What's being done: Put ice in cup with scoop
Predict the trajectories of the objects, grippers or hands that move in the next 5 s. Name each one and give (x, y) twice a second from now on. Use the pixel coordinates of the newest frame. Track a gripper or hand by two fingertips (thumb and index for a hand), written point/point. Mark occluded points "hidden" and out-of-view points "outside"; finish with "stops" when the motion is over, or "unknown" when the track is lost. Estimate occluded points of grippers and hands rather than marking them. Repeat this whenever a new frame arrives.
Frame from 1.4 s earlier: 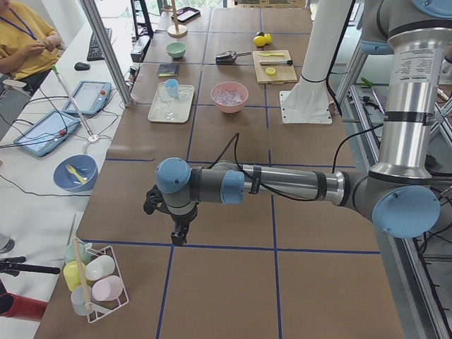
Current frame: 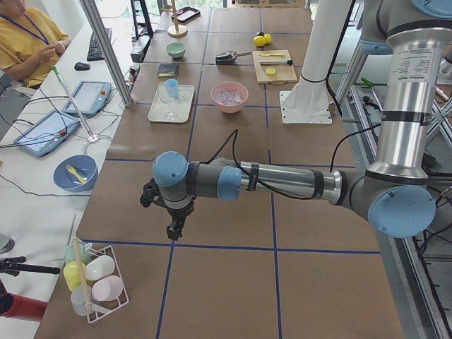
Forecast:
hand on the left: (52, 45)/(56, 48) (56, 48)/(59, 51) (59, 50)/(63, 53) (60, 52)/(64, 54) (59, 51)/(63, 54) (58, 50)/(62, 54) stops
robot's left gripper: (180, 235)/(191, 211) (167, 225)/(182, 203) (163, 217)/(178, 196) (165, 195)/(184, 179) (181, 157)/(202, 150) (199, 135)/(218, 133) (215, 125)/(232, 125) (218, 118)/(234, 119) (222, 115)/(238, 116) stops
robot's right gripper: (236, 2)/outside (235, 2)/outside (233, 2)/outside (233, 3)/outside (233, 3)/outside (232, 3)/outside (232, 4)/outside (232, 4)/outside (232, 5)/outside (232, 5)/outside (231, 9)/(229, 4)

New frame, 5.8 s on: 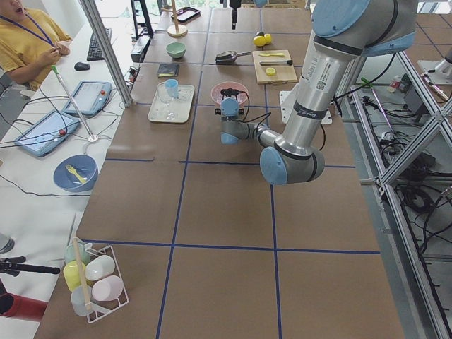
metal scoop: (229, 57) (229, 57) (229, 57) (228, 55) (226, 53) (222, 48) (223, 50) (225, 52) (227, 54) (227, 57) (227, 60)
robot's right gripper: (238, 32)/(237, 28) (246, 48)/(245, 42) (249, 54)/(249, 48) (251, 58)/(251, 51) (250, 56)/(250, 54) (245, 50)/(245, 48) (245, 50)/(245, 49) (245, 49)/(243, 48) (244, 47)/(241, 45) stops

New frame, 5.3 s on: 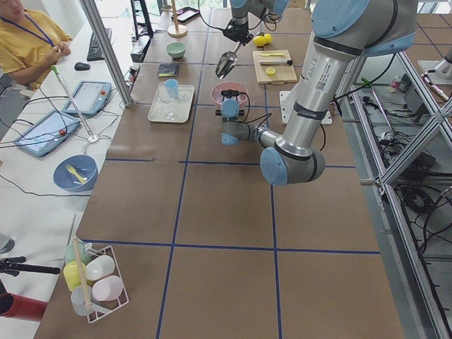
metal scoop: (227, 62) (232, 69) (235, 73) (238, 77) (236, 82) (233, 85) stops
robot's right gripper: (246, 44)/(243, 42) (250, 47)/(247, 46) (253, 50)/(249, 48) (255, 52)/(252, 51) (251, 59)/(248, 58) (248, 66)/(245, 64) (246, 70)/(243, 69) (244, 74)/(241, 73) stops

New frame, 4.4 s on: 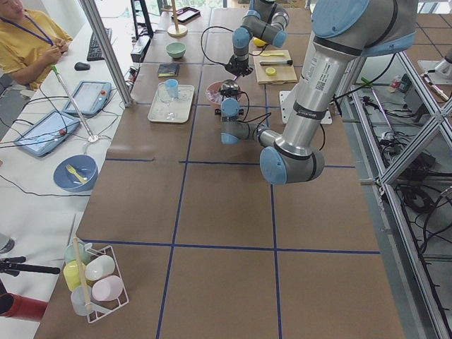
metal scoop: (230, 87) (230, 86) (230, 83) (227, 78) (215, 71) (198, 62) (190, 61) (186, 61) stops
robot's right gripper: (245, 74)/(242, 73) (245, 76)/(242, 74) (245, 74)/(242, 72) (245, 69)/(242, 67) (239, 62)/(236, 60) (224, 55)/(221, 53) (209, 54)/(207, 52) (207, 52)/(205, 50) (206, 49)/(204, 47) (206, 48)/(204, 46) (206, 45)/(204, 43)

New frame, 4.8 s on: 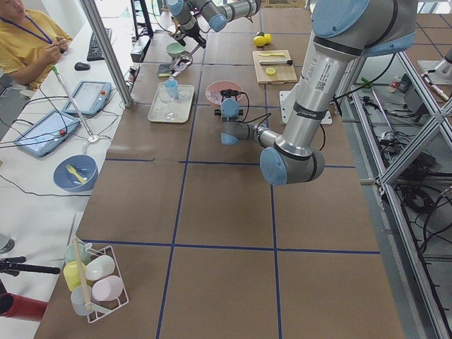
metal scoop: (183, 61) (182, 60) (182, 59) (183, 57) (184, 47) (186, 37) (191, 28) (211, 27) (218, 33) (222, 40) (224, 47)
robot's right gripper: (206, 45)/(204, 43) (206, 44)/(203, 42) (205, 43)/(203, 41) (205, 42)/(203, 41) (204, 39)/(202, 37) (203, 30)/(203, 28) (219, 25)/(219, 22) (237, 25)/(237, 22) (244, 34)/(244, 32) (247, 45)/(247, 43) (247, 53)/(247, 52)

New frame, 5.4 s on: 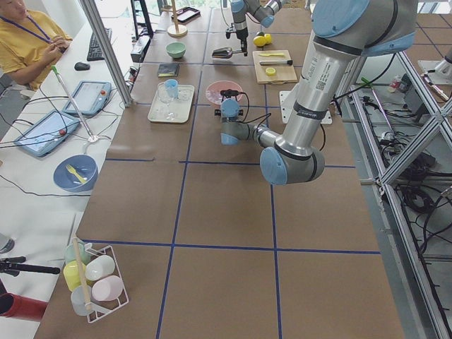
hand on the right: (52, 40)/(56, 45) (57, 40)/(59, 46) (60, 41)/(61, 47) (60, 42)/(62, 48) (60, 43)/(64, 49) (62, 44)/(65, 51) (60, 44)/(63, 51) (58, 44)/(59, 49) stops
robot's left gripper: (220, 113)/(236, 114) (220, 113)/(236, 114) (220, 113)/(236, 114) (220, 113)/(236, 114) (220, 113)/(236, 114) (219, 113)/(235, 113) (216, 113)/(232, 114) (206, 115)/(222, 115) (186, 121)/(203, 119) (158, 136)/(177, 132) (127, 162)/(149, 154)
robot's right gripper: (248, 55)/(248, 53) (249, 57)/(249, 55) (250, 58)/(250, 56) (249, 59)/(249, 54) (241, 53)/(242, 46) (231, 36)/(230, 29) (235, 16)/(233, 10) (242, 6)/(242, 0) stops

